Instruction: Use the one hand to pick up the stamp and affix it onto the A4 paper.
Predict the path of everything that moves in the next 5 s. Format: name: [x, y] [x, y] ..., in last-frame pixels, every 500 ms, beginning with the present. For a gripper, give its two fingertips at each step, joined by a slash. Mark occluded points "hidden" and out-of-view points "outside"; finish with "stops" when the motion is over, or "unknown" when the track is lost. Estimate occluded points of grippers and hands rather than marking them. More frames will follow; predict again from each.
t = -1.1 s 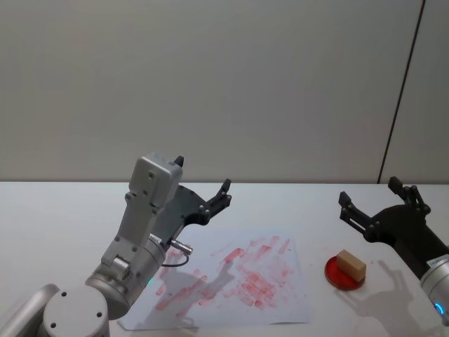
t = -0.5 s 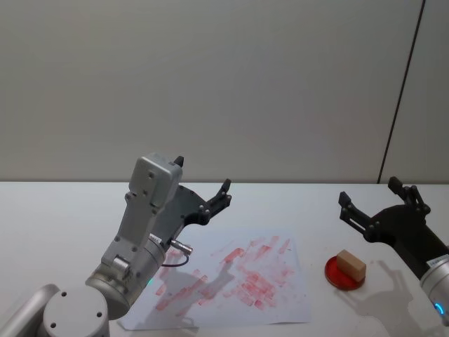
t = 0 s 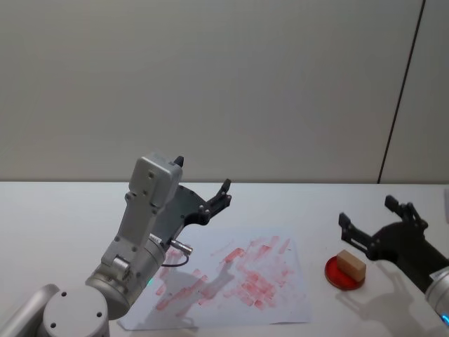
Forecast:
wooden block stamp: [351, 265] [351, 265] [351, 265] [350, 265] [348, 262] [333, 255] [312, 265] [299, 283] [295, 293] [296, 297] [301, 296]
robot's right gripper: [343, 219]/[386, 201] [347, 253]/[384, 232] [339, 270]/[373, 246] [339, 275]/[359, 259] [345, 266]/[353, 260] [332, 256]/[339, 250] [304, 270]/[311, 263] [292, 289]/[298, 282] [293, 303]/[300, 295] [293, 308]/[299, 301] [296, 297]/[302, 289]

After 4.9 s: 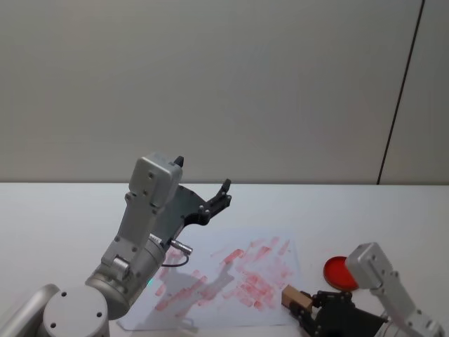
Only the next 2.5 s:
wooden block stamp: [297, 300] [317, 282] [337, 264] [350, 254] [350, 259] [351, 263]
robot's right gripper: [294, 306]/[300, 298] [312, 257]/[319, 250] [337, 249]/[344, 243] [349, 261]/[357, 255] [346, 264]/[358, 256] [336, 266]/[363, 247]

